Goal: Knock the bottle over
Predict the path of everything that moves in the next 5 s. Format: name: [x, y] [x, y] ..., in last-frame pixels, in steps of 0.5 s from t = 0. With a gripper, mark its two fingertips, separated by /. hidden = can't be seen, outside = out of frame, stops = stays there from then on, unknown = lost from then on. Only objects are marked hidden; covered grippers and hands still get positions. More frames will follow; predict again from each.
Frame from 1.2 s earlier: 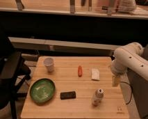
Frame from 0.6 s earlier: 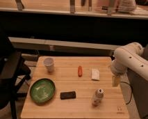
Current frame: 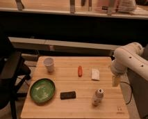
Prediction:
white plastic bottle: [98, 97] [98, 97] [98, 97] [98, 97] [98, 97] [98, 97] [98, 97] [97, 98] [95, 99] [91, 100] [89, 101]
robot's right gripper: [114, 85]/[110, 68] [114, 85]/[110, 68] [113, 88]/[109, 71] [112, 89]/[108, 72] [111, 88]/[107, 76] [109, 85]/[108, 82] [109, 89]/[108, 88] [105, 92]/[104, 91] [103, 96]/[103, 94] [99, 95]/[98, 94] [96, 96]/[96, 95]

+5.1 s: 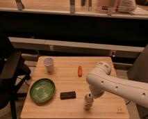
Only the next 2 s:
white plastic bottle: [89, 102] [86, 102] [83, 102] [75, 107] [68, 106]
robot's right gripper: [95, 96]/[94, 94] [92, 95]/[92, 94] [89, 96]/[89, 95] [85, 96]/[84, 95] [80, 96]/[80, 95]

